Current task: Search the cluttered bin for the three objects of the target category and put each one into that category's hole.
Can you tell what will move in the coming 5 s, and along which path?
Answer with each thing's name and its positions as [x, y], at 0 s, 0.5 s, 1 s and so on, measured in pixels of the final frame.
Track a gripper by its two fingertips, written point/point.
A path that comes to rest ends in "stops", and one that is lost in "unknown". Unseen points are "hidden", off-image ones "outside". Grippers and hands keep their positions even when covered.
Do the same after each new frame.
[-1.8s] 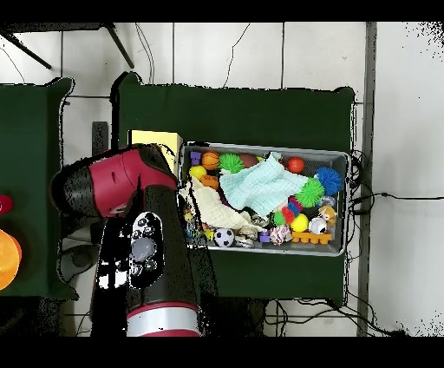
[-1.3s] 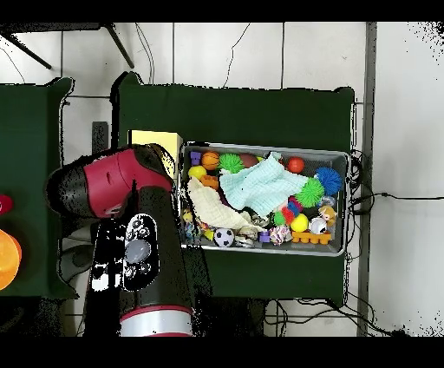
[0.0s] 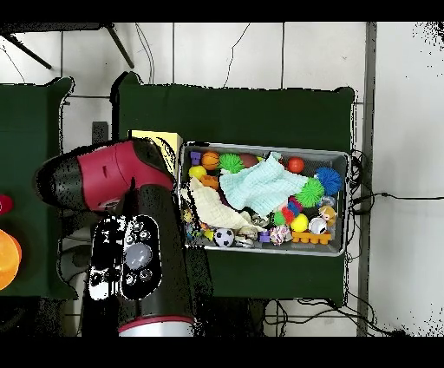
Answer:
gripper: [142, 207]/[150, 194] [168, 188]/[178, 176] [226, 172]/[239, 162] [251, 174]/[264, 165] [245, 171]/[257, 163] [232, 171]/[243, 161] [224, 175]/[235, 165] [215, 181]/[224, 170] [210, 184]/[219, 174] [213, 188]/[222, 177] [211, 198]/[220, 188]

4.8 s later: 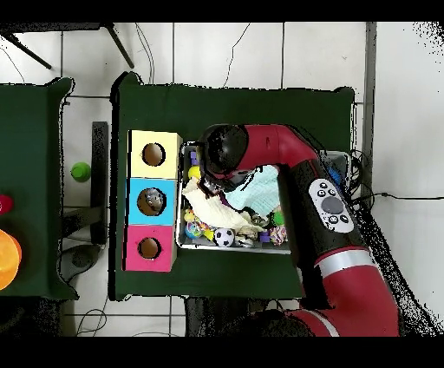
cream cloth: [218, 208] [218, 208] [218, 208] [218, 208] [218, 208] [232, 212] [254, 216] [272, 220] [276, 220] [278, 214] [279, 211]
gripper: [212, 193]/[221, 183] [210, 204]/[218, 194] [209, 208]/[217, 198] [210, 206]/[211, 205] [210, 209]/[210, 209] [228, 209]/[228, 209] [265, 216]/[265, 216] [286, 218]/[286, 218] [285, 217]/[285, 217] [290, 217]/[294, 211] [294, 217]/[302, 205]

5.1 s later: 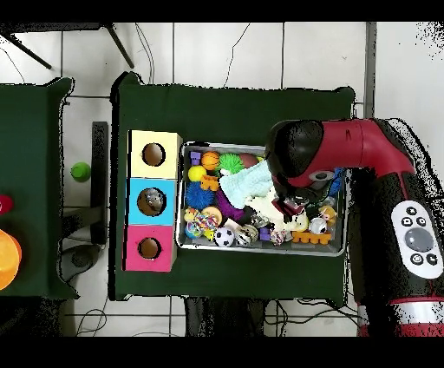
gripper: [293, 216]/[300, 204] [267, 191]/[275, 179] [264, 168]/[272, 155] [259, 158]/[267, 146] [245, 160]/[252, 149] [240, 165]/[247, 154] [243, 173]/[248, 161] [244, 179]/[249, 167] [238, 177]/[243, 166] [241, 177]/[246, 166] [244, 178]/[249, 167]

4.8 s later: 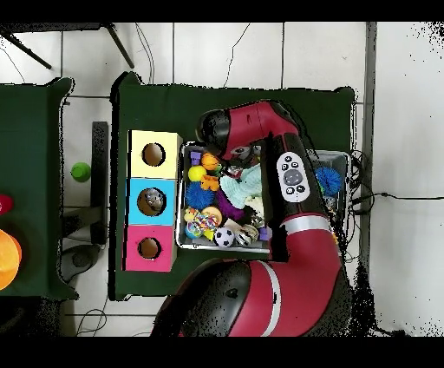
cream cloth: [280, 210] [280, 210] [280, 210] [281, 210] [281, 210] [287, 211] [295, 211] [301, 210] [299, 210] stops
light blue cloth: [262, 184] [262, 184] [266, 183] [271, 183] [271, 183] [282, 184] [300, 187] [316, 189] [312, 190] stops
gripper: [242, 178]/[248, 166] [246, 179]/[251, 168] [256, 185]/[261, 174] [270, 185]/[272, 181] [271, 183]/[271, 183] [277, 186]/[277, 186] [310, 191]/[310, 191] [323, 190]/[323, 190] stops

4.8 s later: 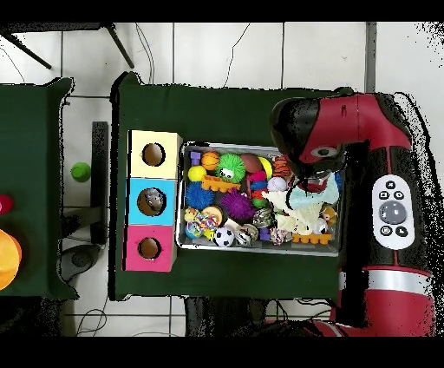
light blue cloth: [313, 192] [313, 192] [310, 192] [299, 194] [280, 192] [276, 188] [278, 185] stops
gripper: [322, 189]/[322, 189] [322, 189]/[322, 189] [318, 189]/[318, 189] [304, 191]/[304, 191] [298, 198]/[300, 185] [293, 196]/[295, 183] [263, 188]/[266, 175] [229, 186]/[232, 173] [213, 190]/[216, 177] [213, 194]/[216, 181] [213, 199]/[215, 187]

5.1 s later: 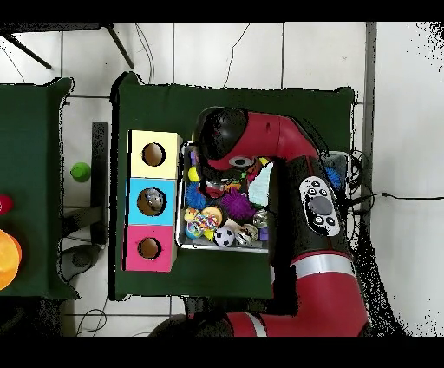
gripper: [212, 199]/[215, 188] [210, 194]/[210, 194] [208, 190]/[208, 190] [205, 202]/[208, 189] [202, 204]/[205, 192] [202, 206]/[205, 193] [212, 205]/[215, 192] [215, 209]/[218, 197] [211, 216]/[214, 204] [211, 219]/[214, 207] [207, 223]/[210, 212]

